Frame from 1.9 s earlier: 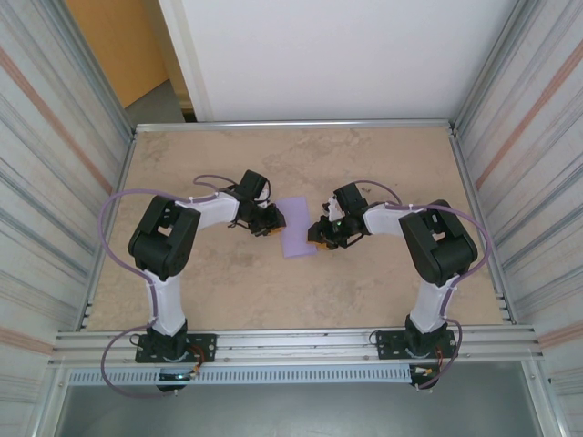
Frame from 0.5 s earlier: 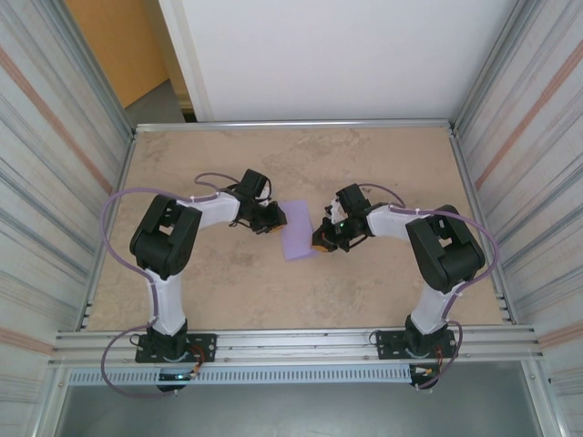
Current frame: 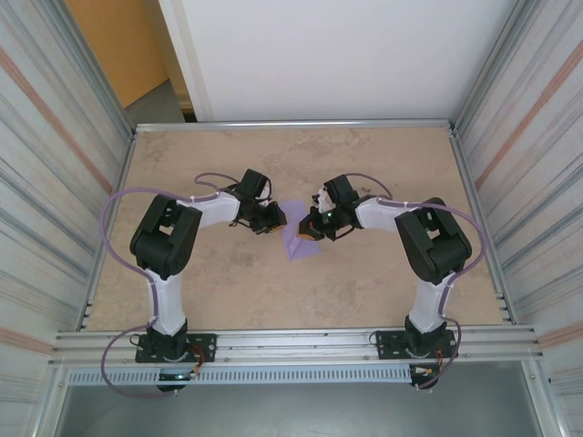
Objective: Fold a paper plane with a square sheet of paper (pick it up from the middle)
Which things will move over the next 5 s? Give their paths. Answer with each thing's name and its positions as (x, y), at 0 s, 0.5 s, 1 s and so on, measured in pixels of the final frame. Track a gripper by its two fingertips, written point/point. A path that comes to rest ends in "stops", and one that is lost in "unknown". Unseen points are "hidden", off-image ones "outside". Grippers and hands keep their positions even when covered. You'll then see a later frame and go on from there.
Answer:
robot's left gripper: (282, 226)/(285, 224) (282, 226)/(285, 225) (282, 226)/(285, 225) (282, 226)/(285, 225) (282, 226)/(285, 225) (282, 226)/(285, 225) (282, 226)/(285, 225) (273, 212)/(278, 210) (276, 224)/(282, 221) (280, 224)/(284, 222) (287, 232)/(288, 232)

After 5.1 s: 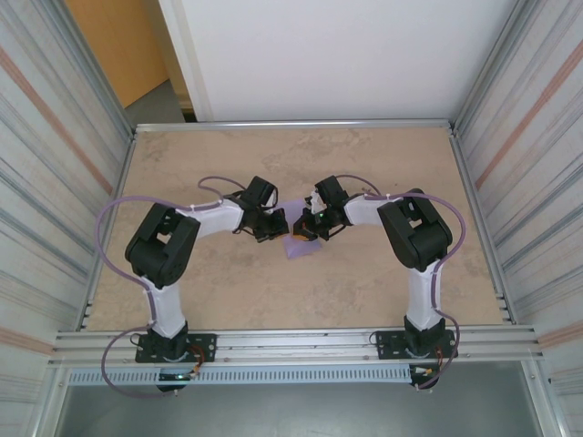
robot's left gripper: (287, 233)/(287, 232) (284, 234)/(285, 233) (284, 234)/(285, 233) (284, 234)/(285, 233) (285, 234)/(285, 233) (288, 230)/(288, 230) (300, 238)/(301, 238) (300, 243)/(301, 243) (299, 244)/(300, 244) (287, 262)/(288, 262) (288, 239)/(289, 238)
robot's right gripper: (292, 235)/(293, 236) (293, 234)/(293, 235) (295, 233)/(295, 233) (309, 223)/(309, 223) (299, 228)/(300, 228) (299, 232)/(299, 232) (299, 232)/(299, 232) (299, 232)/(299, 232) (299, 232)/(300, 232) (299, 232)/(299, 232) (296, 227)/(300, 229)

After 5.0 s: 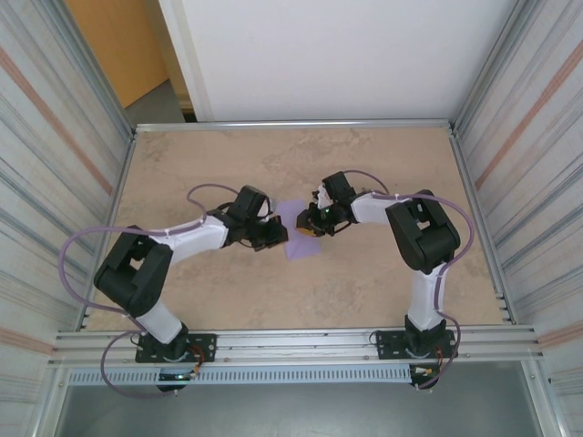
purple paper sheet: (296, 229) (296, 229) (296, 229) (296, 229) (296, 229) (299, 220) (296, 199) (293, 191) (292, 192) (290, 194) (268, 197)
robot's left gripper: (288, 239)/(288, 239) (290, 234)/(290, 233) (283, 236)/(284, 236) (284, 236)/(285, 235) (284, 236)/(285, 235) (274, 234)/(279, 231) (261, 223)/(277, 212) (274, 219)/(285, 209) (281, 207)/(286, 202) (283, 205)/(284, 204) (270, 212)/(270, 212)
robot's right gripper: (296, 227)/(300, 229) (305, 225)/(312, 230) (305, 227)/(310, 231) (301, 229)/(305, 232) (296, 230)/(299, 232) (295, 231)/(295, 231) (298, 201)/(298, 201) (289, 194)/(289, 194) (286, 195)/(286, 196) (289, 197)/(292, 201) (321, 189)/(327, 196)

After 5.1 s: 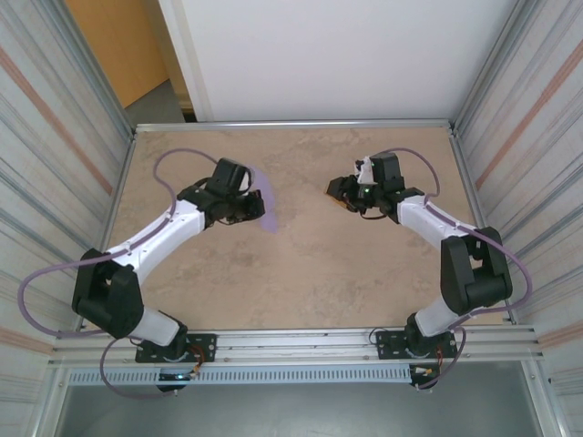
purple paper sheet: (261, 198) (266, 215) (274, 223) (281, 226) stops
robot's left gripper: (261, 210)/(263, 209) (255, 217)/(257, 218) (285, 235)/(294, 236) (254, 222)/(270, 217) (248, 242)/(261, 235) (254, 247)/(262, 241) (256, 249)/(264, 244) (255, 248)/(265, 241) (260, 246)/(267, 241) (264, 244)/(271, 239) (272, 235)/(277, 231)
robot's right gripper: (326, 190)/(333, 196) (341, 196)/(349, 201) (347, 198)/(356, 204) (304, 213)/(313, 217) (287, 230)/(294, 232) stops

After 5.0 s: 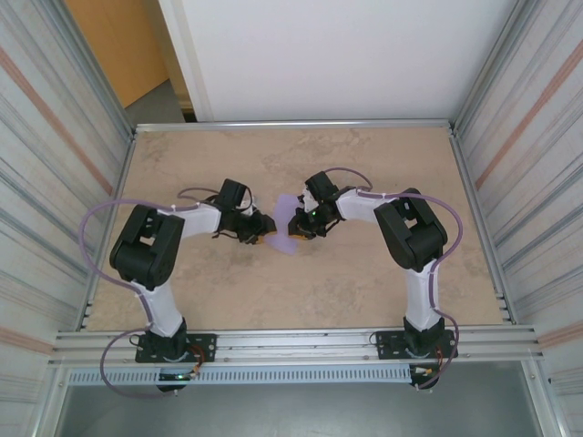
purple paper sheet: (285, 224) (285, 224) (286, 223) (283, 227) (283, 227) (283, 227) (283, 227) (277, 234) (275, 238) stops
robot's left gripper: (271, 236)/(277, 232) (272, 227)/(276, 224) (274, 227)/(274, 226) (269, 231)/(270, 230) (270, 230)/(270, 230) (270, 230)/(271, 229) (269, 231)/(271, 229) (253, 222)/(258, 216) (269, 224)/(272, 221) stops
robot's right gripper: (289, 234)/(293, 235) (289, 234)/(293, 235) (290, 232)/(297, 234) (272, 241)/(284, 235) (267, 250)/(279, 240) (275, 247)/(284, 239) (277, 244)/(278, 243) (271, 251)/(272, 251) (269, 259)/(269, 259) (276, 254)/(277, 254) (281, 255)/(281, 255)

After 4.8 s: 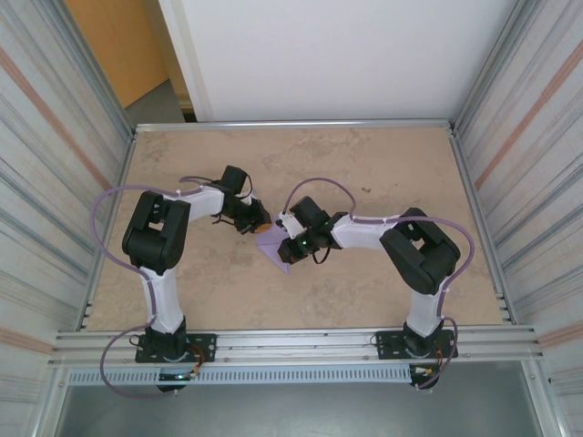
robot's left gripper: (269, 227)/(271, 225) (269, 227)/(271, 225) (269, 227)/(271, 225) (267, 222)/(270, 219) (265, 243)/(267, 242) (273, 245)/(274, 244) (270, 249)/(271, 248) stops
robot's right gripper: (280, 256)/(281, 255) (282, 255)/(283, 255) (282, 255)/(283, 255) (282, 255)/(282, 255) (281, 254)/(282, 254) (281, 254)/(281, 254) (280, 254)/(281, 253) (280, 254)/(281, 253) (278, 254)/(282, 253) (285, 243)/(290, 241) (279, 256)/(279, 256)

